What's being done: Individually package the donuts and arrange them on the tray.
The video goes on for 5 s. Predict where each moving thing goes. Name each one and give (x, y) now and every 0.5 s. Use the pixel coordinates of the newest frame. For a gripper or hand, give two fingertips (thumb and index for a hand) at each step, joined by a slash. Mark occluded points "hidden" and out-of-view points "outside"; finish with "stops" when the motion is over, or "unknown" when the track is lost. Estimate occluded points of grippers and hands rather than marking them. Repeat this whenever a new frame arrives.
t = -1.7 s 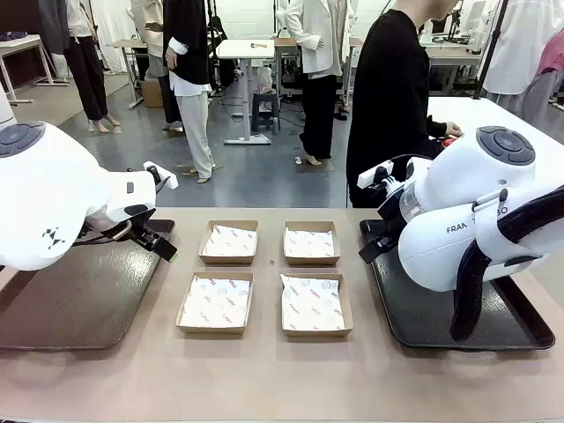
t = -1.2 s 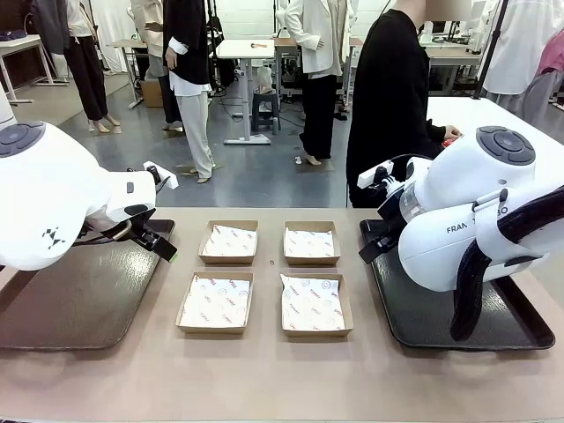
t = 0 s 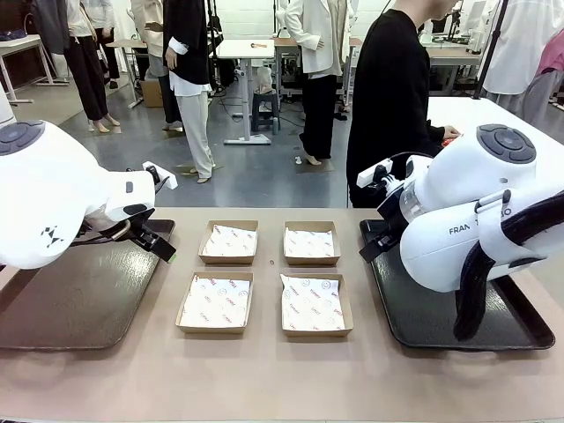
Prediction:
small black serving tray: (479, 156) hidden hidden hidden (479, 156) (479, 156) (482, 146) (471, 145) (460, 147) (439, 150) (400, 155)
yellow frosted donut: hidden hidden hidden hidden (466, 158) (466, 158) (466, 148) (452, 145) (437, 143) (412, 143) (370, 144)
red frosted donut: (454, 145) hidden hidden hidden (454, 145) (454, 145) (456, 135) (449, 133) (443, 134) (429, 136) (400, 141)
purple sprinkled donut: hidden hidden hidden hidden hidden (497, 160) (500, 149) (487, 146) (471, 148) (442, 151) (391, 154)
chocolate donut: hidden hidden hidden hidden hidden (482, 145) (485, 136) (479, 135) (473, 138) (457, 143) (421, 151)
hand on the left: outside outside outside outside outside (501, 167)/(503, 176) (501, 156)/(505, 166) (481, 153)/(485, 162) (454, 153)/(459, 163) (416, 153)/(419, 163) (358, 151)/(358, 161)
hand on the right: (455, 137)/(463, 137) (455, 136)/(463, 135) (456, 135)/(463, 136) (456, 136)/(464, 137) (456, 136)/(464, 137) (456, 136)/(463, 137) (457, 126)/(464, 128) (457, 123)/(464, 126) (459, 128)/(466, 129) (452, 135)/(460, 136) (428, 142)/(437, 147)
robot's left gripper: (171, 260)/(142, 241) (147, 265)/(120, 245) (124, 272)/(99, 249) (129, 273)/(104, 251) (138, 226)/(131, 236) (86, 216)/(93, 248) (42, 222)/(56, 259) (18, 229)/(29, 266) stops
robot's right gripper: (392, 236)/(363, 257) (426, 244)/(397, 268) (448, 265)/(418, 292) (433, 272)/(404, 294) (432, 253)/(429, 235) (494, 243)/(506, 201) (540, 269)/(552, 226) (559, 291)/outside stops

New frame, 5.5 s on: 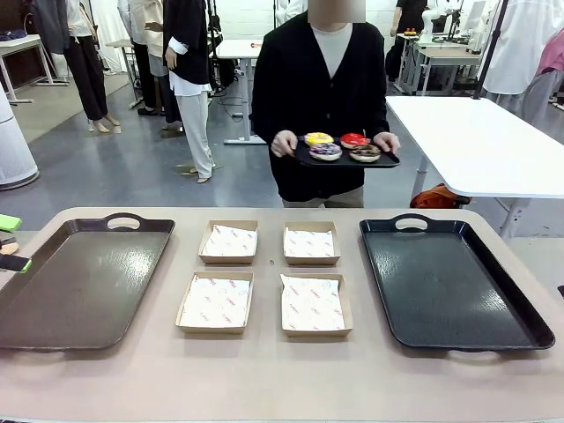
small black serving tray: (345, 153) (308, 162) (276, 170) (263, 181) (258, 183) (257, 184) (262, 182) (269, 179) (273, 177) (274, 174) (275, 169)
yellow frosted donut: (319, 140) (290, 146) (263, 152) (246, 160) (235, 164) (233, 166) (239, 163) (247, 160) (251, 159) (252, 156) (253, 153)
red frosted donut: (355, 141) (329, 149) (305, 158) (293, 166) (285, 166) (283, 167) (288, 165) (295, 162) (298, 160) (300, 158) (299, 154)
purple sprinkled donut: (325, 152) (285, 158) (250, 165) (233, 177) (228, 182) (227, 185) (233, 182) (239, 178) (243, 176) (245, 173) (247, 168)
chocolate donut: (365, 153) (328, 164) (296, 174) (286, 185) (284, 186) (284, 187) (288, 185) (294, 181) (298, 180) (300, 177) (300, 171)
hand on the left: (293, 145)/(291, 154) (257, 149)/(252, 155) (224, 154)/(216, 158) (201, 166)/(192, 171) (191, 174)/(184, 180) (189, 178)/(182, 184) (196, 174)/(188, 181) (203, 169)/(196, 176) (208, 167)/(200, 174) (209, 165)/(202, 171) (212, 161)/(205, 167)
hand on the right: (385, 148)/(395, 150) (359, 161)/(366, 166) (336, 174)/(342, 181) (330, 182)/(339, 189) (326, 180)/(334, 186) (324, 180)/(333, 186) (329, 178)/(338, 184) (335, 175)/(344, 182) (338, 174)/(348, 181) (339, 170)/(348, 177) (337, 165)/(346, 171)
robot's left gripper: (16, 231)/(27, 267) (16, 231)/(27, 267) (16, 231)/(27, 267) (16, 231)/(27, 267) (16, 231)/(27, 267) (16, 231)/(27, 267) (16, 231)/(27, 267) (16, 231)/(27, 267) (19, 226)/(29, 262) (86, 172)/(76, 203) (165, 187)/(134, 198)

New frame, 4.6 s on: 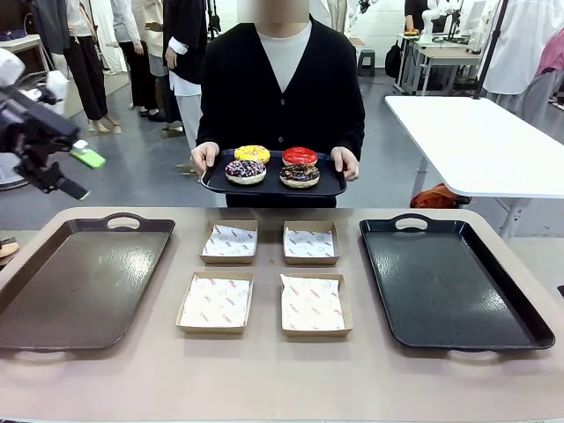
small black serving tray: (274, 174) (275, 168) (279, 164) (282, 162) stops
yellow frosted donut: (252, 155) (253, 152) (257, 149) (260, 147) (261, 147) stops
red frosted donut: (300, 157) (299, 153) (302, 149) (304, 148) stops
purple sprinkled donut: (245, 172) (247, 167) (253, 162) (255, 161) (257, 160) stops
chocolate donut: (300, 175) (300, 170) (303, 165) (305, 163) stops
hand on the left: (210, 164)/(203, 170) (212, 160)/(206, 166) (219, 157)/(213, 163) (222, 155)/(216, 161) stops
hand on the right: (338, 169)/(348, 176) (337, 164)/(345, 170) (339, 160)/(347, 166) stops
robot's left gripper: (103, 170)/(87, 198) (178, 191)/(146, 200) (197, 207)/(162, 203) (211, 227)/(178, 222) (221, 239)/(189, 234) (224, 241)/(192, 237) (224, 241)/(192, 237) (223, 241)/(191, 237) (223, 238)/(189, 237) (218, 241)/(209, 241) (215, 243)/(214, 243)

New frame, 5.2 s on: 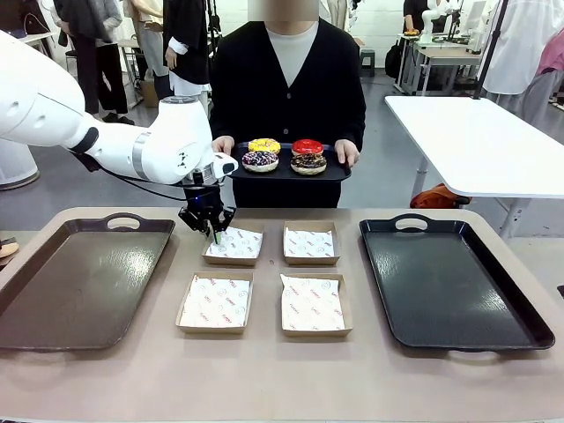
small black serving tray: (285, 162) (285, 162) (285, 162) (284, 162) (284, 162) (285, 164) (285, 168) (284, 168) (283, 169) (282, 170) (277, 171)
yellow frosted donut: (264, 147) (264, 147) (263, 146) (263, 146) (263, 146) (264, 148) (261, 141) (242, 159) (230, 185) (220, 203) (219, 206)
red frosted donut: (307, 148) (306, 148) (306, 147) (305, 147) (305, 147) (306, 149) (306, 153) (305, 153) (304, 154) (303, 154) (298, 156)
purple sprinkled donut: (260, 161) (259, 161) (258, 161) (258, 160) (258, 160) (260, 164) (259, 168) (258, 169) (257, 170) (257, 171) (251, 172)
chocolate donut: (308, 164) (308, 164) (307, 163) (306, 163) (306, 163) (308, 166) (308, 171) (306, 172) (306, 172) (305, 173) (300, 173)
paper-lined cardboard box: (234, 243) (234, 244) (228, 229) (221, 217) (214, 204) stops
hand on the left: (227, 154)/(220, 160) (226, 154)/(219, 160) (226, 155)/(219, 161) (236, 144)/(230, 152) (249, 130)/(243, 140) (272, 142)/(268, 150) (275, 137)/(270, 145) (259, 154)/(248, 162) (251, 170)/(238, 180) (248, 160)/(239, 171) (219, 163)/(213, 171)
hand on the right: (342, 161)/(350, 166) (343, 160)/(349, 166) (342, 160)/(348, 166) (341, 161)/(348, 166) (340, 162)/(347, 166) (342, 164)/(349, 168) (342, 167)/(349, 172) (341, 169)/(348, 173) (341, 169)/(348, 174) (340, 169)/(347, 174) (335, 171)/(342, 175)
robot's left gripper: (219, 242)/(210, 242) (214, 242)/(214, 242) (207, 229)/(207, 229) (188, 197)/(187, 197) stops

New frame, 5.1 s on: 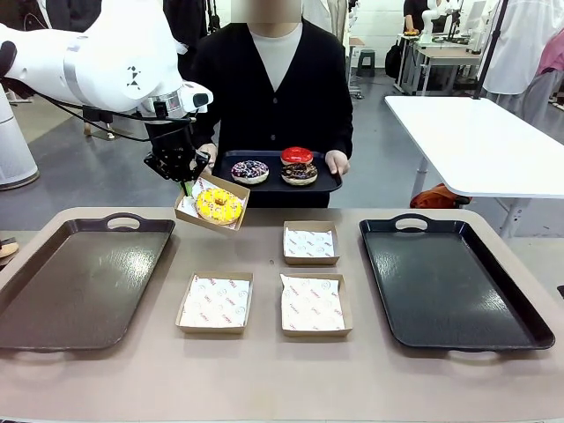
small black serving tray: (276, 172) (269, 174) (271, 172) (279, 169) (282, 167) (280, 164) (276, 162) stops
yellow frosted donut: (219, 206) (219, 206) (218, 206) (183, 199) (139, 212) (112, 227) (113, 229) (113, 229) (113, 229) (113, 230) (116, 234)
purple sprinkled donut: (249, 172) (242, 174) (243, 171) (252, 168) (255, 164) (253, 162) (251, 160) (249, 160) stops
chocolate donut: (299, 174) (293, 175) (293, 173) (302, 170) (305, 168) (302, 165) (299, 163) (297, 163) stops
paper-lined cardboard box: (212, 204) (212, 204) (211, 204) (176, 197) (131, 208) (104, 224) (104, 226) (104, 226) (104, 226) (105, 227) (107, 230)
hand on the right: (334, 171)/(341, 175) (328, 173)/(336, 176) (330, 170)/(337, 174) (339, 167)/(346, 171) (341, 165)/(348, 170) (338, 163)/(345, 168) (334, 160)/(342, 165) (331, 160)/(340, 164) stops
robot's left gripper: (188, 194)/(188, 194) (188, 194)/(188, 194) (187, 194)/(187, 194) (152, 187)/(151, 187) (100, 202)/(100, 202) (77, 221)/(77, 221) (78, 220)/(78, 220) (78, 220)/(78, 220) (78, 220)/(78, 220) (79, 221)/(78, 221) (81, 226)/(81, 226)
robot's right gripper: (561, 293)/outside (561, 293)/outside (559, 290)/outside (513, 230)/(500, 187) (442, 186)/(410, 156) (400, 199)/(365, 183) (374, 218)/(341, 206) (368, 224)/(334, 215) (368, 224)/(334, 215) (369, 223)/(334, 215) (358, 223)/(322, 216)

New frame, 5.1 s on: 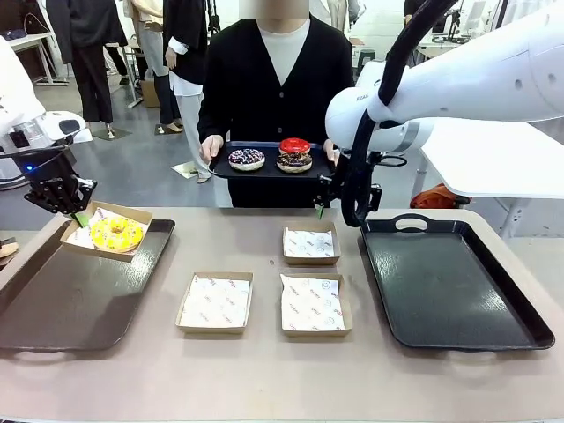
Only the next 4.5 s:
yellow frosted donut: (116, 234) (118, 234) (119, 234) (119, 235) (120, 237) (122, 240) (124, 241) (128, 241) (131, 241) (135, 241)
paper-lined cardboard box: (107, 231) (109, 231) (110, 231) (111, 232) (112, 235) (114, 237) (116, 238) (120, 238) (125, 239) (129, 239)
robot's left gripper: (82, 226)/(82, 226) (85, 225)/(85, 226) (85, 226)/(85, 226) (86, 226)/(85, 226) (86, 228)/(85, 228) (90, 231)/(89, 231) (93, 231)/(92, 231) (97, 233)/(97, 233) (102, 230)/(102, 230) (118, 228)/(91, 229)
robot's right gripper: (355, 224)/(319, 218) (350, 229)/(314, 223) (350, 229)/(314, 222) (346, 229)/(311, 222) (348, 234)/(312, 229) (349, 243)/(314, 238) (350, 243)/(315, 238) (351, 246)/(316, 241) (351, 247)/(316, 242) (338, 249)/(328, 248)

